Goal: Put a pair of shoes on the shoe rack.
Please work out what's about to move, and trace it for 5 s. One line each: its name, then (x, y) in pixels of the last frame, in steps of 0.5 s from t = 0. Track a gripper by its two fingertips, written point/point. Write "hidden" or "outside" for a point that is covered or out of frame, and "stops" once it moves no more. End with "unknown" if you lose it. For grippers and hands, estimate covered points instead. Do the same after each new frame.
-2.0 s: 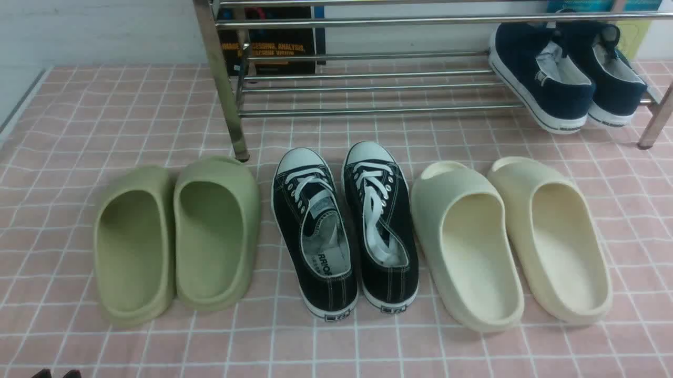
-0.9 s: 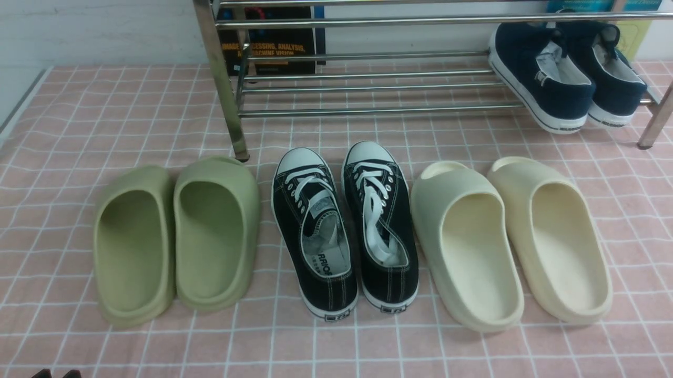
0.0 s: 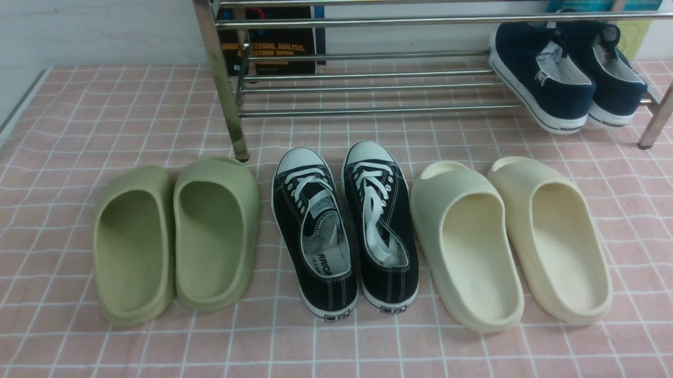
black canvas sneaker: (314, 232) (314, 232) (314, 232) (314, 232) (314, 232) (313, 211) (310, 136) (320, 98) (326, 84) (321, 76) (319, 87)
black robot gripper: outside outside (82, 259)/(124, 259) (237, 231)/(276, 237) (283, 236)/(321, 242) (290, 219)/(304, 221) (278, 139)/(292, 140) (295, 93)/(308, 96) (299, 80)/(311, 83) (293, 72)/(309, 73) (288, 56)/(323, 61)

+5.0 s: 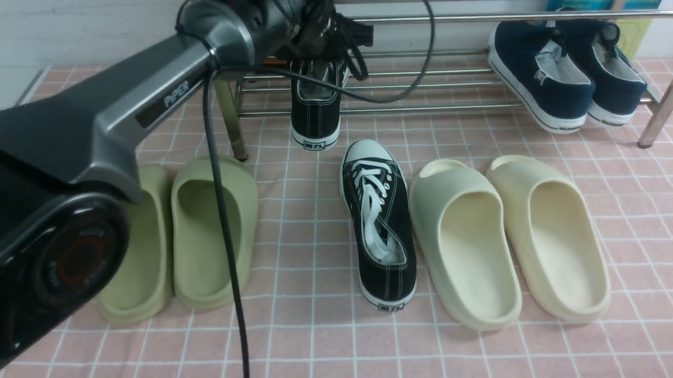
black canvas sneaker: (381, 226) (381, 226) (381, 226) (381, 226) (381, 226) (377, 212) (382, 163) (393, 114) (387, 96) (390, 79) (383, 77)
black robot gripper: (288, 56)/(323, 61) (301, 133)/(329, 135) (309, 129)/(331, 131) (325, 123)/(355, 128) (338, 204)/(374, 210) (348, 197)/(371, 202) (363, 148)/(378, 150) (375, 93)/(390, 95) (370, 74)/(384, 77) (367, 64)/(381, 66) (360, 76)/(375, 78)

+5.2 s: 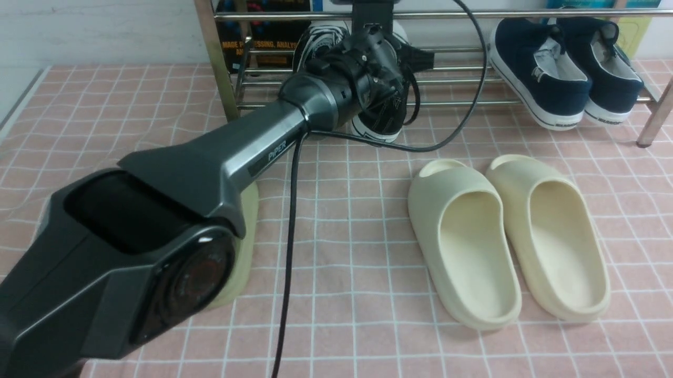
black canvas sneaker: (381, 77) (380, 94) (380, 92) (380, 91) (382, 83) stops
black robot gripper: (357, 81)/(372, 83) (350, 81)/(379, 83) (336, 48)/(375, 53) (356, 148)/(377, 153) (364, 145)/(380, 148) (358, 123)/(374, 126) (330, 109)/(346, 111) (248, 118)/(265, 123) (162, 125)/(178, 133) (95, 159)/(110, 169) (94, 272)/(110, 281)

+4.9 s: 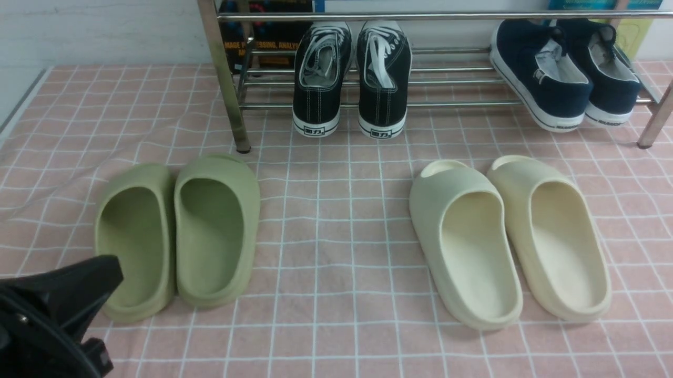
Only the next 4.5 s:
black robot gripper: (102, 259)/(118, 269) (81, 282)/(98, 291) (69, 286)/(87, 295) (56, 344)/(72, 349) (62, 373)/(77, 374) stops

